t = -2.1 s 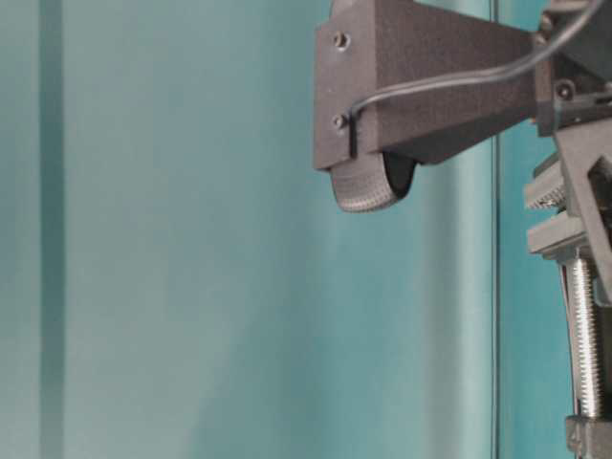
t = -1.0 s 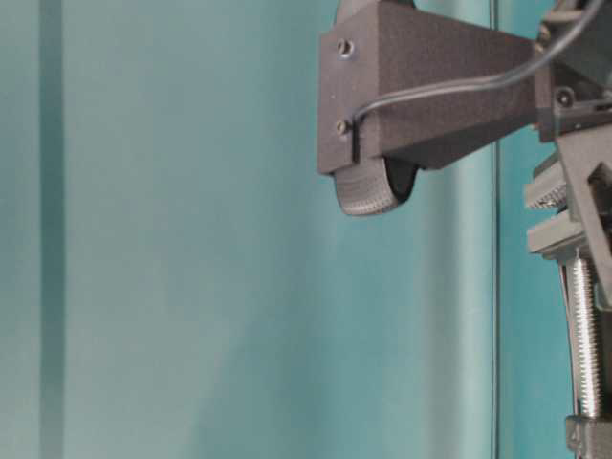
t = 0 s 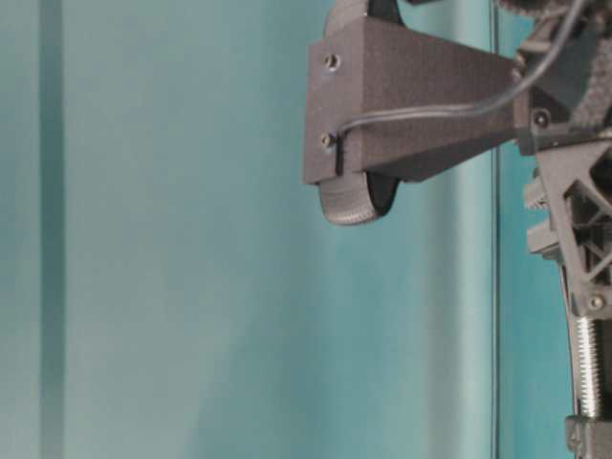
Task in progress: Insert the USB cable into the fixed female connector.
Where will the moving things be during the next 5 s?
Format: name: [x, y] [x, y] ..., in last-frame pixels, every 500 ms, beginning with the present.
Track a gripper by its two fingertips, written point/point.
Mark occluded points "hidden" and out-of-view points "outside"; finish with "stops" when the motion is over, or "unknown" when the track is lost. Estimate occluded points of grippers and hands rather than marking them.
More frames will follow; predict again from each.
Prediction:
right gripper: [608, 193]/[608, 172] [608, 193]/[608, 172] [608, 193]/[608, 172] [607, 193]/[607, 172] [606, 193]/[606, 172] [606, 193]/[606, 172] [606, 193]/[606, 172] [606, 194]/[606, 171] [604, 202]/[604, 165] [601, 199]/[600, 156] [600, 189]/[597, 146]

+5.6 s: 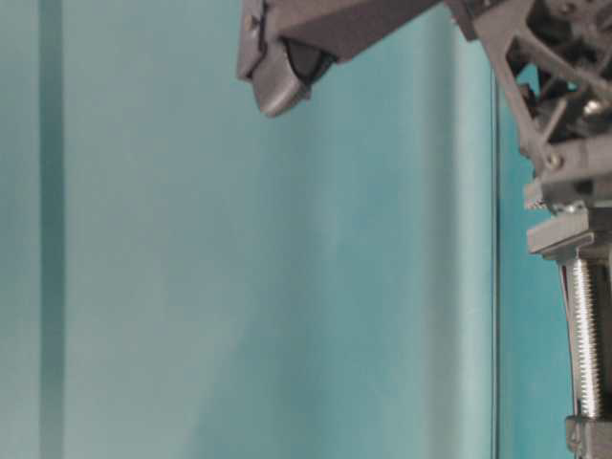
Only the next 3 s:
right gripper: [598, 177]/[593, 134] [588, 94]/[574, 81] [590, 100]/[575, 101] outside outside outside outside

